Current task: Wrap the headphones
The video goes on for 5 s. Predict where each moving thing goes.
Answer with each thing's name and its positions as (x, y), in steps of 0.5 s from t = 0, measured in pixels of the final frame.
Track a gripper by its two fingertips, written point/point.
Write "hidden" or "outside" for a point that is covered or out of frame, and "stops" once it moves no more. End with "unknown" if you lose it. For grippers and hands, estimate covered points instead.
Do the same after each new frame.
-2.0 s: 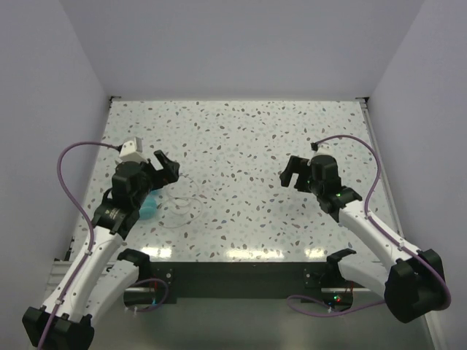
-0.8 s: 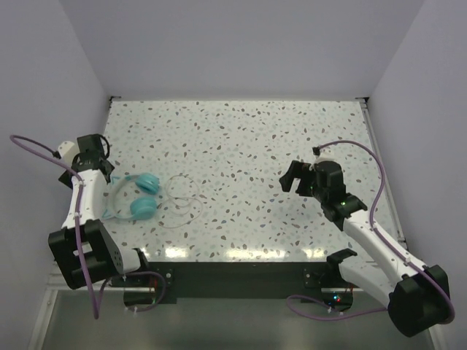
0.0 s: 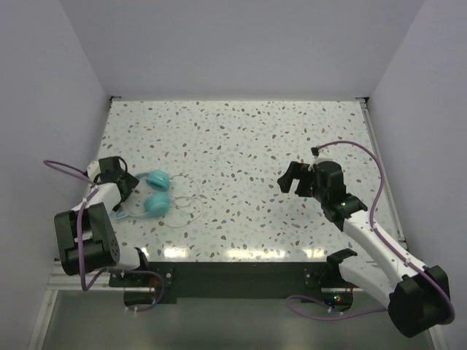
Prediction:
teal cat-ear headphones: (147, 194) (179, 188) (184, 187) (188, 183) (198, 176) (206, 177) (209, 183) (204, 159) (201, 117) (203, 105) (199, 97)
white headphone cable: (183, 200) (214, 193) (218, 192) (220, 191) (224, 187) (225, 186) (226, 186) (225, 177) (226, 156) (230, 149) (229, 145)
robot's left gripper: (119, 203)/(132, 186) (157, 196)/(171, 182) (146, 187)/(164, 183) (158, 184)/(166, 184) (169, 177)/(171, 177) (177, 172)/(178, 172) (177, 180)/(179, 180) (169, 153)/(171, 153) (165, 113)/(166, 113) (166, 102)/(167, 102) (162, 99)/(163, 99)
robot's right gripper: (278, 180)/(300, 182) (279, 180)/(301, 181) (279, 180)/(301, 181) (279, 179)/(301, 181) (270, 186)/(289, 184) (247, 184)/(267, 171) (246, 184)/(267, 171) (254, 184)/(275, 172) (236, 178)/(255, 167) (224, 180)/(241, 171) (222, 172)/(229, 169)

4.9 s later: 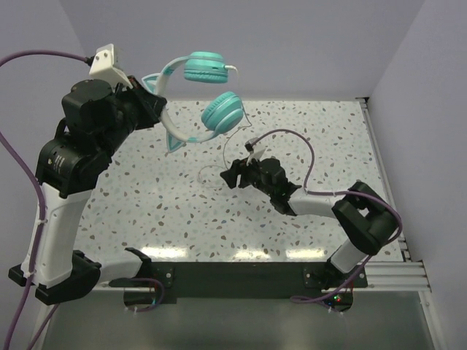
teal cat-ear headphones: (201, 98) (193, 99) (197, 123) (195, 127) (200, 128) (203, 116) (185, 105) (162, 108) (175, 128) (214, 161) (224, 182)
white headphone cable: (229, 146) (231, 142) (236, 146) (234, 149) (231, 152) (225, 157) (213, 167) (205, 168) (215, 163) (235, 166) (243, 173)
robot's left gripper: (162, 99)/(164, 99) (158, 107)/(159, 107) (167, 135)/(168, 135) (168, 139)/(169, 138) (177, 139)/(178, 138) (183, 130)/(183, 129) (164, 122)/(165, 121) (131, 124)/(132, 123) (140, 137)/(141, 136) (188, 157)/(189, 157) (195, 171)/(196, 172)
robot's right gripper: (220, 174)/(233, 168) (226, 187)/(226, 187) (253, 207)/(253, 207) (249, 207)/(250, 206) (231, 205)/(231, 205) (221, 211)/(221, 211) (217, 227)/(218, 227) (233, 219)/(234, 219) (239, 174)/(240, 174) (251, 131)/(251, 131) (255, 126)/(255, 126)

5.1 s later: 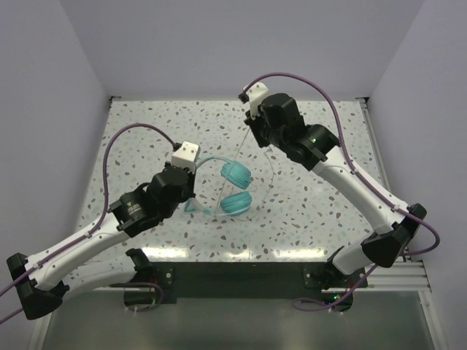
teal cat-ear headphones: (223, 187) (224, 193) (224, 192) (224, 178) (235, 155) (228, 134) (226, 119) (209, 102) (191, 102) (186, 116) (203, 138)
white headphone cable: (244, 175) (243, 178) (239, 180) (235, 177) (241, 172) (237, 161) (232, 150) (220, 137) (206, 137) (197, 148) (219, 172)
robot's left gripper: (192, 172)/(194, 173) (195, 176)/(196, 177) (194, 177)/(195, 177) (189, 163)/(191, 164) (199, 142)/(201, 142) (192, 123)/(194, 123) (190, 112)/(191, 112) (168, 96)/(169, 96) (150, 102)/(151, 102) (151, 118)/(152, 118) (172, 139)/(174, 139)
robot's right gripper: (256, 128)/(256, 127) (244, 134)/(244, 134) (242, 142)/(242, 142) (233, 149)/(234, 149) (216, 141)/(217, 140) (218, 150)/(219, 149) (218, 175)/(219, 174) (226, 200)/(227, 200) (220, 216)/(220, 216) (222, 226)/(222, 225) (224, 189)/(224, 189)

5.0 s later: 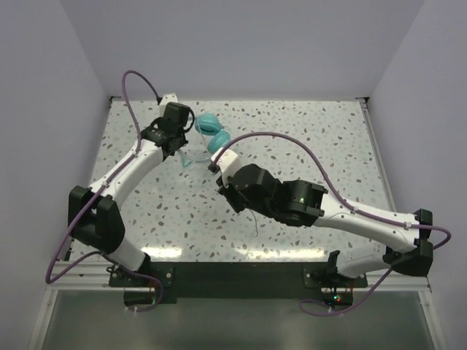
teal cat-ear headphones: (204, 138) (225, 161) (245, 180) (250, 186) (254, 190) (250, 187) (245, 181) (244, 167) (245, 154) (247, 146) (242, 138)
white headphone cable: (220, 172) (243, 170) (260, 173) (261, 178) (264, 180) (261, 180) (251, 178) (243, 169) (242, 158) (247, 150) (243, 144)
robot's left gripper: (173, 139)/(174, 139) (211, 156)/(212, 156) (218, 165)/(219, 166) (227, 171)/(228, 171) (231, 174)/(232, 175) (224, 170)/(226, 171) (215, 166)/(216, 167) (212, 152)/(213, 152) (209, 136)/(210, 136) (211, 133)/(213, 133) (213, 131)/(215, 131)
robot's right gripper: (224, 189)/(224, 189) (254, 148)/(255, 148) (273, 144)/(274, 144) (265, 148)/(265, 148) (264, 147)/(264, 146) (267, 148)/(267, 148) (251, 149)/(252, 149) (246, 148)/(247, 147) (245, 155)/(247, 154) (246, 162)/(248, 161) (246, 163)/(248, 162)

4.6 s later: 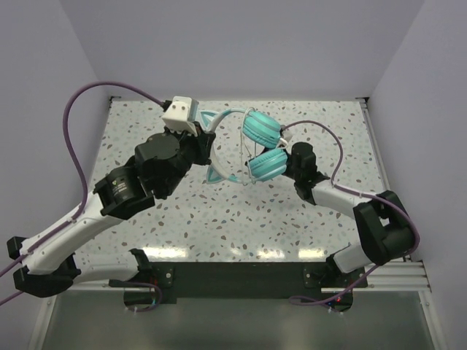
teal cat-ear headphones: (247, 146) (240, 136) (232, 127) (216, 123) (227, 156) (235, 197) (237, 200) stops
white headphone cable: (247, 149) (242, 143) (236, 136) (222, 133) (229, 160) (237, 196) (239, 199) stops
robot's left gripper: (212, 132)/(213, 133) (212, 131)/(214, 131) (192, 118)/(193, 118) (182, 121)/(183, 121) (190, 151)/(191, 151) (205, 186)/(206, 187) (210, 191)/(211, 192) stops
robot's right gripper: (246, 162)/(248, 161) (245, 164)/(247, 164) (242, 189)/(242, 189) (246, 202)/(246, 202) (249, 201)/(250, 200) (246, 186)/(247, 186) (244, 181)/(244, 181) (240, 182)/(240, 182) (242, 178)/(243, 178) (243, 176)/(243, 176) (249, 174)/(250, 172)

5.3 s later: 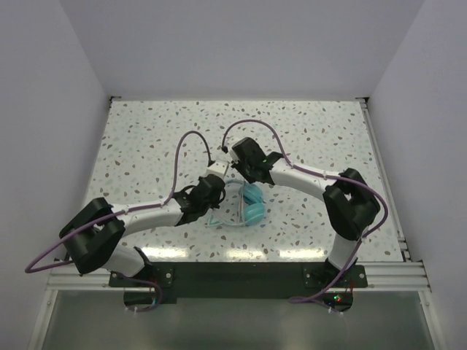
robot's left gripper: (215, 193)/(216, 194) (214, 194)/(216, 194) (216, 191)/(222, 194) (217, 188)/(227, 192) (229, 182)/(238, 185) (233, 180)/(241, 181) (235, 180)/(242, 181) (236, 182)/(242, 183) (238, 182)/(242, 183) (240, 182)/(242, 182) (246, 178)/(248, 178)
robot's right gripper: (250, 173)/(252, 171) (252, 176)/(254, 174) (252, 175)/(254, 173) (252, 175)/(254, 173) (252, 176)/(255, 174) (253, 178)/(257, 174) (253, 179)/(258, 175) (254, 180)/(264, 173) (259, 175)/(268, 170) stops

